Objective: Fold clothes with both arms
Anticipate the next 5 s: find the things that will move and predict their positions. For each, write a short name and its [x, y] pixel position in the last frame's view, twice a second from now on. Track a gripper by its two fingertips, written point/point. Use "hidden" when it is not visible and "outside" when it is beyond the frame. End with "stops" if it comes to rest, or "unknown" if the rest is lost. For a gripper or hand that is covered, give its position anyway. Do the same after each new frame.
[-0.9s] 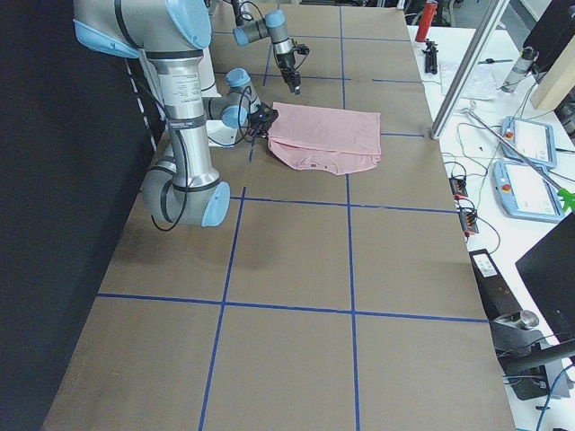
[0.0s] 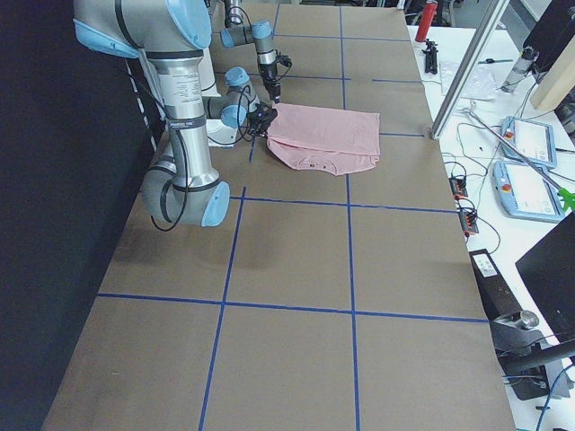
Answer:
pink shirt: [324, 137] [323, 137] [322, 137] [314, 136] [306, 136] [316, 139] [320, 139] [322, 139] stops
robot's left gripper: [273, 101]/[277, 104] [272, 103]/[276, 106] [274, 105]/[274, 105] [265, 93]/[265, 93] [266, 83]/[266, 83] [303, 88]/[304, 88] [330, 92]/[330, 92] [340, 99]/[340, 100] [351, 103]/[353, 104] [352, 91]/[356, 94] [353, 45]/[350, 53]
robot's right gripper: [267, 137]/[267, 138] [267, 137]/[266, 137] [267, 137]/[266, 137] [257, 135]/[257, 136] [270, 124]/[269, 125] [314, 128]/[313, 128] [334, 136]/[334, 136] [341, 141]/[341, 141] [360, 146]/[355, 152] [368, 141]/[356, 157] [378, 175]/[369, 196]

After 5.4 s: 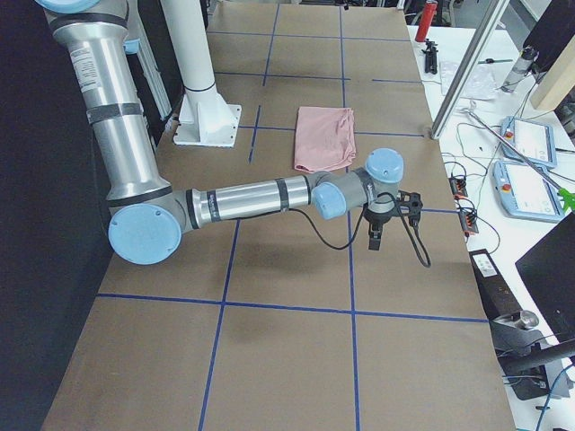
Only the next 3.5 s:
robot's left gripper: [353, 1]/[347, 11] outside outside outside outside outside outside outside
robot's right gripper: [375, 222]/[373, 248] [356, 268]/[362, 301] [341, 279]/[345, 312] [330, 283]/[334, 315] [325, 284]/[329, 316] [323, 282]/[326, 313] stops

